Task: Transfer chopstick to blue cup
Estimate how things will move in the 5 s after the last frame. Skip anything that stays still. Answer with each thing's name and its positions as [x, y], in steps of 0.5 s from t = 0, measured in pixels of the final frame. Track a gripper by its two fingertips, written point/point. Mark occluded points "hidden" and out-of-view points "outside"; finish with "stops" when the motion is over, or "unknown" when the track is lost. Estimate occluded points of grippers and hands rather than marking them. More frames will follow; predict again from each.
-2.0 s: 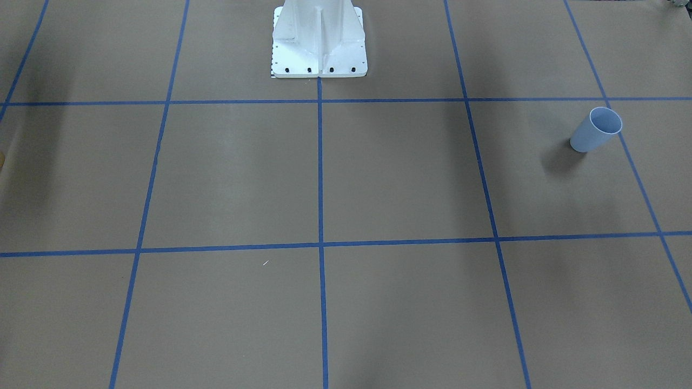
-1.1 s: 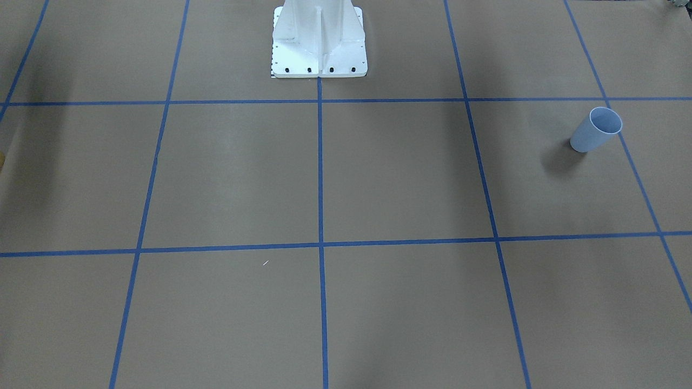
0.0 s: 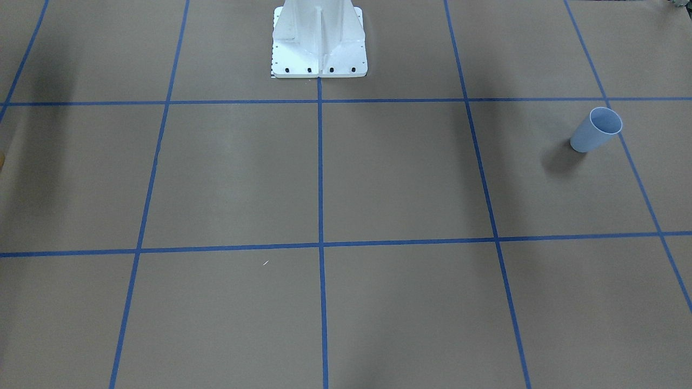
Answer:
blue cup: [596, 130] [596, 130] [596, 130] [596, 130] [596, 130] [582, 131] [563, 133] [503, 147] [430, 164] [349, 165] [319, 165]
robot's left gripper: outside outside/[665, 110] [672, 119]/[635, 109] [651, 126]/[617, 116] [627, 133]/[608, 127] [611, 136]/[609, 136] [589, 134]/[588, 134] [529, 161]/[527, 160] [419, 163]/[417, 163] [344, 161]/[341, 161] [333, 168]/[331, 168]

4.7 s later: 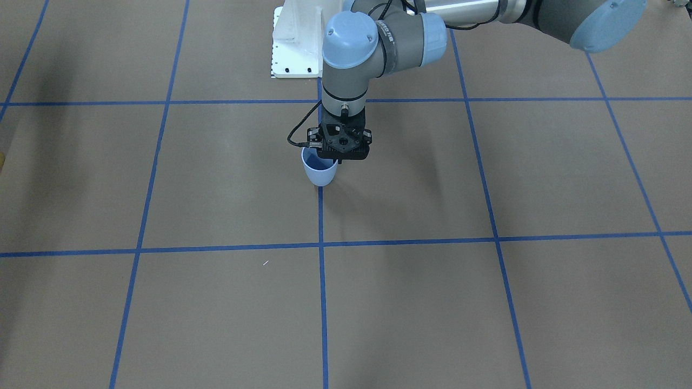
robot's left gripper: [337, 164]/[335, 164] [338, 168]/[324, 167] [381, 156]/[338, 149] [526, 176]/[480, 158] outside/[657, 151] outside stops

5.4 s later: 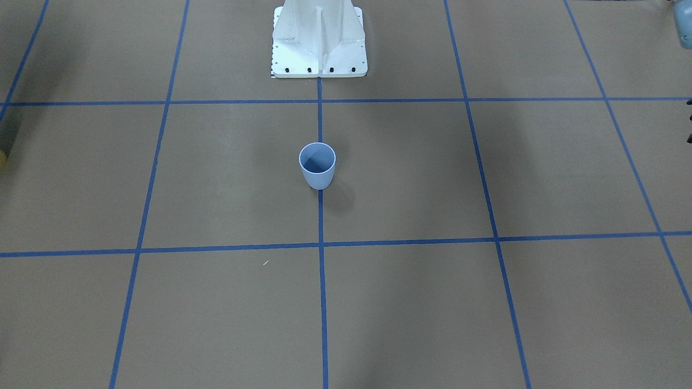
pink chopstick: hidden hidden hidden hidden hidden hidden hidden [74, 140] [164, 131] [244, 127] [279, 139]
robot's left gripper: outside outside outside outside/[691, 139] outside/[691, 136] outside outside outside outside outside outside
robot's right gripper: outside outside outside outside outside outside outside [30, 153]/[27, 154] [178, 129]/[174, 128] [249, 129]/[245, 128] [273, 140]/[270, 138]

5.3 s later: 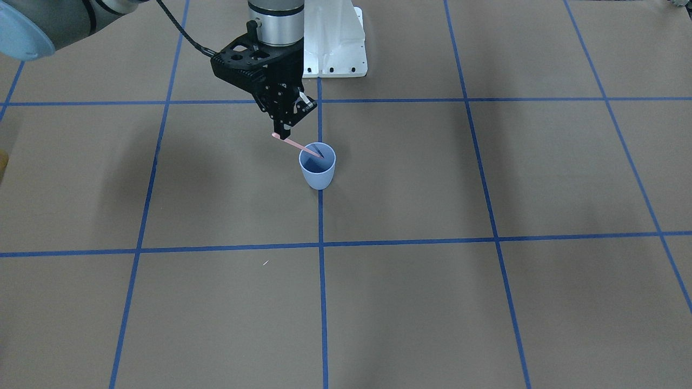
pink chopstick: [297, 146] [298, 151] [298, 157] [298, 162] stops
robot's right gripper: [287, 145]/[283, 143] [307, 153]/[291, 147] [285, 158]/[236, 146] [85, 192]/[22, 188] outside outside outside outside outside outside outside

